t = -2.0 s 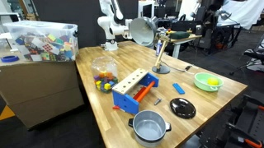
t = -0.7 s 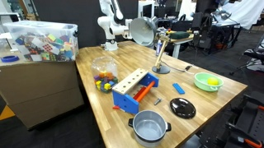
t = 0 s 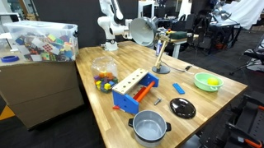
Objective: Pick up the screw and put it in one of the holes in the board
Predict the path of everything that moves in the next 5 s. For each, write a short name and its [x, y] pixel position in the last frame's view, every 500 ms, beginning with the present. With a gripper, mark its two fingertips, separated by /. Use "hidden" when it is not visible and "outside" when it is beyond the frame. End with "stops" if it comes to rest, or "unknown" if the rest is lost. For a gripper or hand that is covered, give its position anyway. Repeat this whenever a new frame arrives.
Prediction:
gripper: [199, 42]/[190, 42] [195, 53]/[182, 54] [195, 52]/[182, 53] [188, 60]/[174, 60] [183, 63]/[168, 63] [183, 63]/[168, 63] [181, 64]/[163, 63] [179, 69]/[161, 67] [179, 69]/[161, 66] [179, 69]/[161, 66] [185, 76]/[168, 73]

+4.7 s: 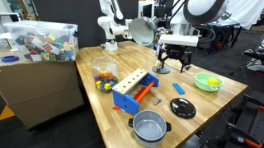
gripper: [180, 71]/[163, 68] [186, 76]/[168, 73] [185, 77]/[168, 74] [182, 84]/[164, 81] [182, 91]/[164, 88] [182, 91]/[164, 87] [177, 94]/[160, 90] [174, 97]/[159, 92] [172, 99]/[158, 94] [171, 101]/[157, 96] [171, 102]/[156, 97]

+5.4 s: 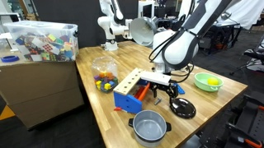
gray screw: [158, 102] [158, 102] [158, 102] [158, 101] [160, 97] [166, 83] [164, 71] [159, 70] [159, 70] [152, 61] [144, 51]
gripper: [170, 102]/[156, 97] [168, 103]/[155, 97] [163, 101]/[155, 97] [159, 99]/[155, 98] [162, 98]/[158, 96] [171, 80]/[167, 78] [165, 66]/[161, 65] [160, 67]/[156, 66] [160, 67]/[156, 66] [152, 53]/[148, 52] [143, 47]/[139, 46]

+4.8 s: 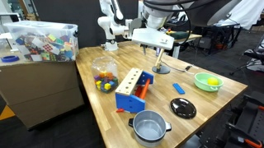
gripper: [145, 46]/[141, 45] [143, 47]/[139, 46] [141, 46]/[137, 46] [133, 55]/[128, 54] [132, 55]/[128, 55] [135, 56]/[130, 56] [136, 61]/[132, 61] [136, 61]/[132, 60] [136, 61]/[132, 61] [134, 63]/[130, 63] [134, 67]/[130, 67]

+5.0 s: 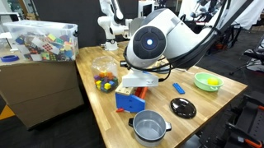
gripper: [134, 67]/[130, 67] [133, 68]/[129, 68] [131, 68]/[127, 68] [131, 68]/[127, 68] [132, 68]/[129, 68] [134, 69]/[130, 69] [133, 69]/[130, 69] [134, 70]/[131, 69] [134, 72]/[130, 72] [137, 74]/[129, 73] [141, 74]/[126, 73]

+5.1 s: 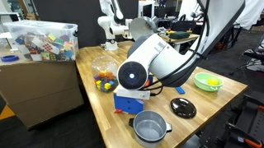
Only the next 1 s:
gripper: [141, 74]/[126, 72] [139, 69]/[123, 66] [138, 61]/[121, 58]

